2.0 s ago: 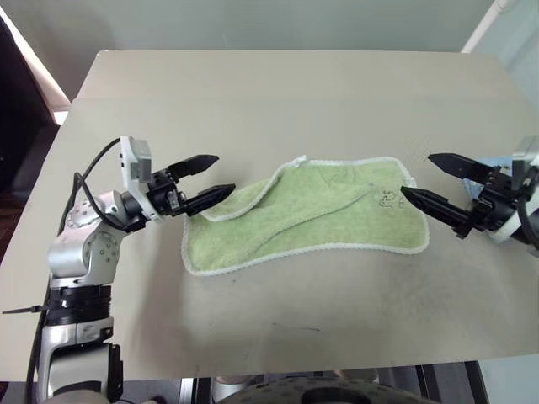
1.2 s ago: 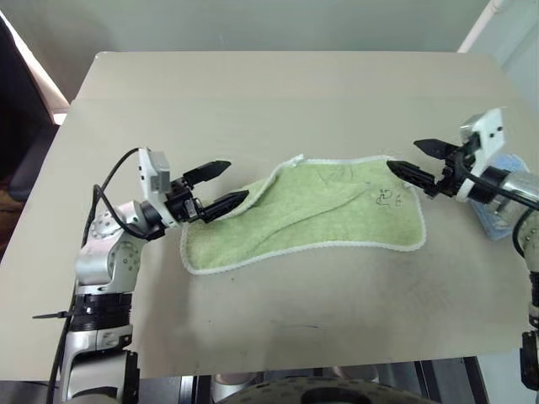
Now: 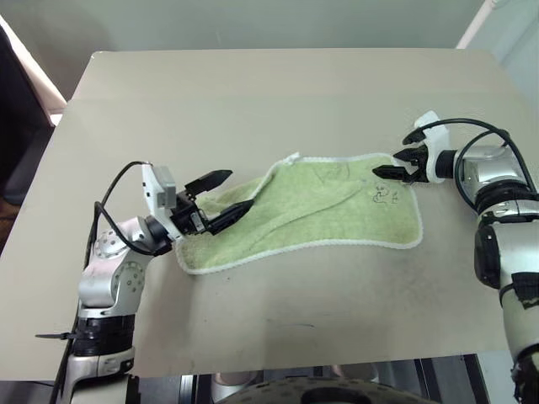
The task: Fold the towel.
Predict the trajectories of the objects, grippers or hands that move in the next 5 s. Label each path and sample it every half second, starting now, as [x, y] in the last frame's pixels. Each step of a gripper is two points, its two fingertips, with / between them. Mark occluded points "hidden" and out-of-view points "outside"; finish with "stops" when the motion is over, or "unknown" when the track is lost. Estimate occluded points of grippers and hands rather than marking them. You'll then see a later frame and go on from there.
green towel: [304, 210] [304, 210] [309, 206] [315, 199] [337, 184] [343, 177] [344, 172] [344, 172] [344, 172] [343, 174] [320, 148]
left gripper: [232, 172]/[254, 201] [233, 173]/[255, 203] [231, 167]/[253, 196] [221, 162]/[243, 189] [219, 181]/[234, 211] [222, 196]/[233, 231] [222, 198]/[232, 237] [227, 196]/[235, 237] [229, 206]/[234, 227] [226, 209]/[229, 217] [191, 114]/[193, 117]
right gripper: [392, 156]/[372, 171] [376, 162]/[374, 164] [390, 141]/[387, 142] [402, 127]/[399, 130] [431, 96]/[429, 99] [434, 83]/[431, 85] [430, 73]/[428, 76] [429, 74]/[426, 77] [427, 76]/[425, 79] [426, 80]/[424, 82] [437, 74]/[435, 76]

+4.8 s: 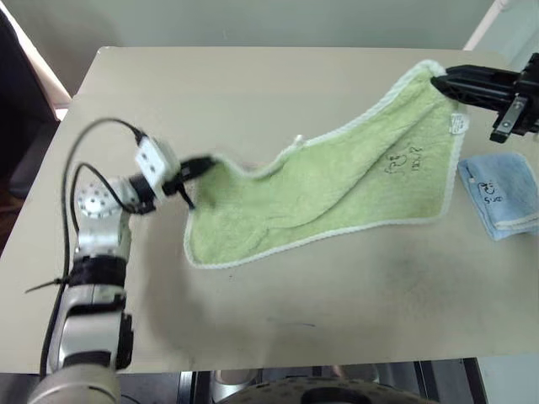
green towel: [332, 173] [302, 112] [305, 65] [300, 108] [294, 151] [292, 171] [293, 157] [294, 104] [297, 90] [295, 163] [263, 190]
left gripper: [213, 159]/[215, 162] [157, 46]/[161, 49] [155, 0]/[158, 0] [156, 60]/[159, 61] [157, 120]/[159, 122] [154, 145]/[156, 148] [151, 123]/[153, 125] [141, 59]/[144, 60] [144, 49]/[146, 50] [164, 149]/[166, 151] [136, 187]/[138, 189]
right gripper: [433, 78]/[430, 81] [443, 67]/[441, 70] [458, 9]/[456, 12] [447, 75]/[445, 78] [437, 141]/[434, 144] [435, 166]/[433, 169] [440, 128]/[437, 131] [451, 56]/[448, 58] [458, 54]/[456, 55] [437, 179]/[434, 182] [440, 240]/[437, 242]

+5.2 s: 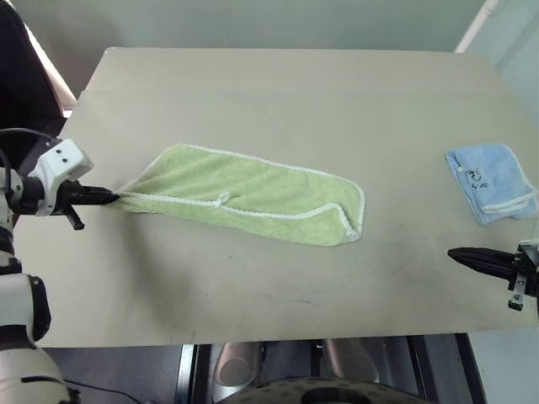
green towel: [247, 194] [250, 194] [251, 194] [251, 194] [254, 194] [261, 192] [266, 196] [265, 191] [268, 190] [272, 190] [272, 188]
left gripper: [118, 195]/[120, 198] [144, 194]/[146, 197] [160, 186]/[162, 189] [164, 182]/[166, 184] [163, 179]/[165, 182] [157, 177]/[159, 179] [154, 172]/[156, 175] [148, 149]/[150, 152] [162, 137]/[164, 140] [180, 138]/[182, 141] [177, 135]/[179, 137]
right gripper: [450, 251]/[447, 252] [412, 209]/[409, 211] [354, 187]/[344, 205] [334, 198]/[324, 214] [338, 205]/[332, 214] [374, 207]/[370, 211] [388, 212]/[386, 215] [388, 204]/[386, 206] [384, 191]/[382, 193] [378, 185]/[376, 187] [376, 178]/[374, 180]

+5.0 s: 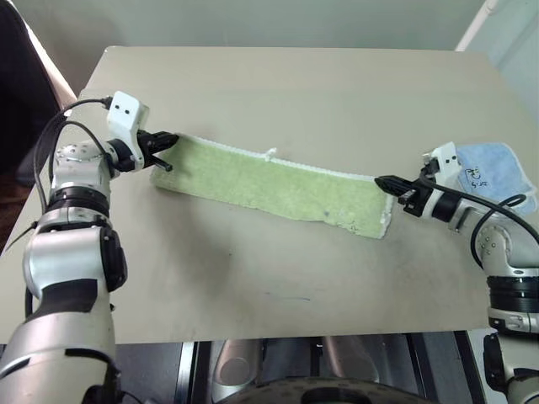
green towel: [272, 188] [272, 190] [272, 190] [272, 190] [272, 190] [276, 190] [277, 188] [298, 194] [326, 203] [332, 206] [334, 209]
left gripper: [177, 135]/[179, 137] [168, 130]/[195, 145] [152, 91]/[185, 113] [211, 139]/[225, 166] [235, 157]/[245, 186] stops
right gripper: [376, 178]/[374, 180] [376, 172]/[364, 178] [383, 166]/[369, 164] [356, 218]/[361, 198] [352, 238]/[350, 215] [374, 234]/[374, 201] [375, 224]/[373, 198] [401, 228]/[399, 215] [433, 237]/[431, 231] [423, 217]/[420, 214] [403, 200]/[401, 198]

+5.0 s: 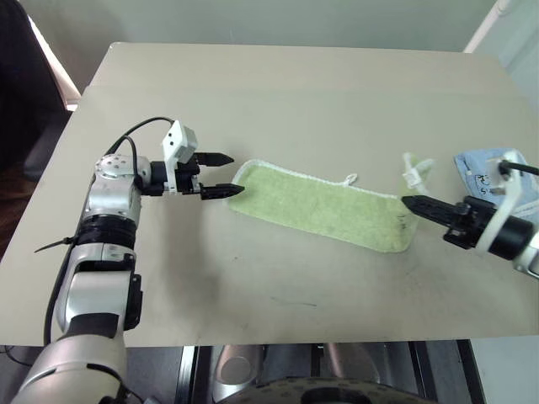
green towel: [334, 209] [328, 208] [321, 207] [322, 208] [316, 205] [316, 205] [316, 205] [315, 206] stops
left gripper: [234, 160]/[245, 189] [235, 159]/[245, 188] [235, 158]/[246, 187] [292, 156]/[301, 182] [351, 173]/[355, 187] [351, 174]/[352, 177] [358, 211]/[358, 214] [339, 220]/[341, 225] [301, 167]/[311, 183] [221, 157]/[238, 161] [205, 199]/[219, 189]
right gripper: [403, 200]/[401, 198] [368, 208]/[366, 206] [334, 216]/[331, 214] [358, 193]/[349, 190] [373, 176]/[363, 176] [382, 173]/[380, 174] [381, 186]/[378, 187] [376, 188]/[372, 190] [372, 167]/[356, 178] [361, 170]/[337, 192] [354, 178]/[331, 193]

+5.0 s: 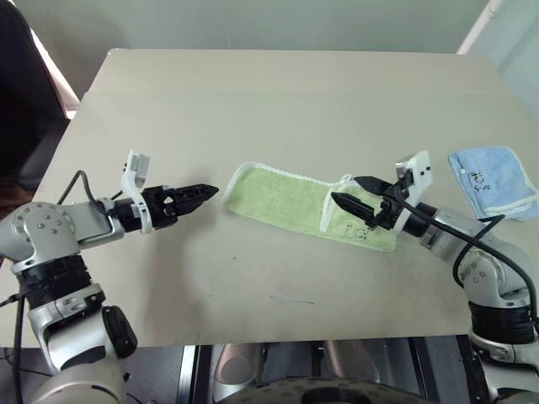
green towel: [312, 208] [311, 208] [310, 208] [310, 208] [314, 208] [336, 207] [353, 203] [360, 212] stops
left gripper: [205, 199]/[219, 189] [216, 206]/[229, 192] [224, 207]/[236, 192] [232, 205]/[239, 194] [241, 193]/[244, 189] [288, 170]/[291, 167] [362, 194]/[363, 192] [394, 215]/[396, 214] [395, 222]/[396, 220] [376, 203]/[378, 203] [358, 183]/[360, 186]
right gripper: [354, 178]/[331, 193] [355, 179]/[332, 193] [358, 179]/[334, 192] [360, 179]/[335, 191] [365, 182]/[339, 195] [391, 182]/[365, 193] [429, 186]/[400, 193] [463, 189]/[429, 192] [457, 189]/[425, 193] [422, 181]/[404, 184] [387, 173]/[384, 175]

